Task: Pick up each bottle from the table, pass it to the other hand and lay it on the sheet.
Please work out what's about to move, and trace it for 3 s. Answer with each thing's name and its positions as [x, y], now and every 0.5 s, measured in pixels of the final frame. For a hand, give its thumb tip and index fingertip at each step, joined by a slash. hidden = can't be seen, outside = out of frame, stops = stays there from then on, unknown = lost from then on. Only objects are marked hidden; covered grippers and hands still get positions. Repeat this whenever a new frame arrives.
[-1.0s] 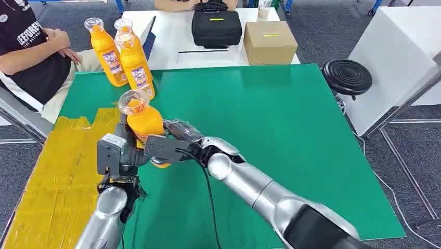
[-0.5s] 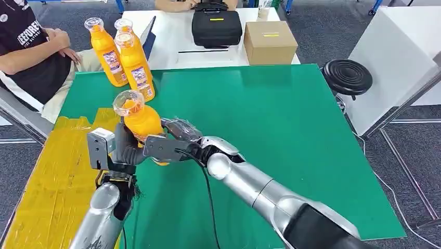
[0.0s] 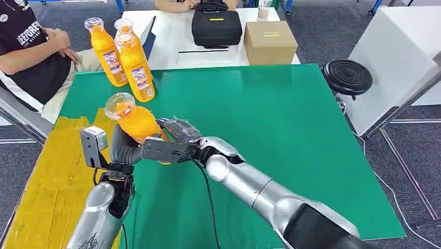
orange juice bottle: [142, 129] [140, 128] [128, 128] [112, 130] [108, 133] [102, 144] [117, 157]
left robot hand: [152, 140] [151, 138] [142, 133] [126, 134] [117, 143] [113, 161] [124, 172]
right robot hand: [143, 147]/[152, 120] [142, 147]/[149, 120] [148, 143]/[147, 112] [169, 138]/[164, 97] [197, 140]/[200, 88] [233, 126]/[249, 76] [243, 124]/[259, 76]

